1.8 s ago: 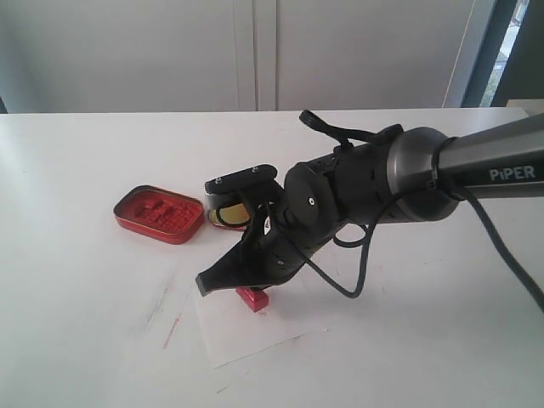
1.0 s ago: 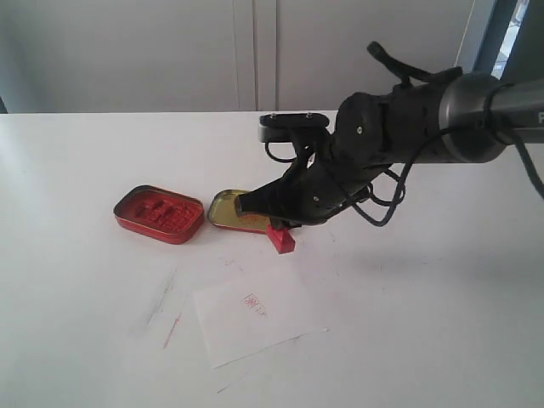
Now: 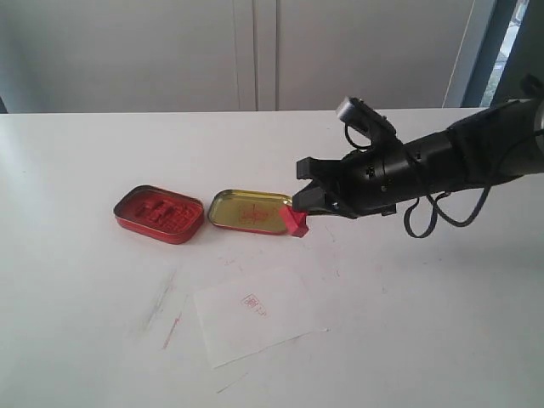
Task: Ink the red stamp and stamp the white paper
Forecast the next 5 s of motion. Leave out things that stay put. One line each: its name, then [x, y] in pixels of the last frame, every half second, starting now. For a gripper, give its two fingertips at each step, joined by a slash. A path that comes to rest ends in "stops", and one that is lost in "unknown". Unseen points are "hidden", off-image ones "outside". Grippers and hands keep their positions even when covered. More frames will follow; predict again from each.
red stamp: [301, 217] [301, 225] [303, 241] [304, 241] [306, 246] stops
robot's right gripper: [287, 206]/[294, 209] [286, 210]/[292, 213] [287, 229]/[292, 231] [289, 225]/[294, 229] [290, 231]/[295, 235] [290, 229]/[307, 239] [301, 223]/[321, 235] [329, 192]/[333, 194] [337, 217]/[337, 217] [406, 250]/[407, 250] [487, 240]/[487, 240]

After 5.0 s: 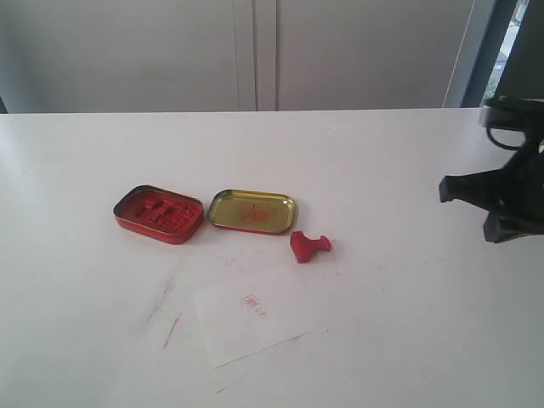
robot's right gripper: [487, 240]/[487, 240] outside outside outside outside outside outside outside outside outside outside

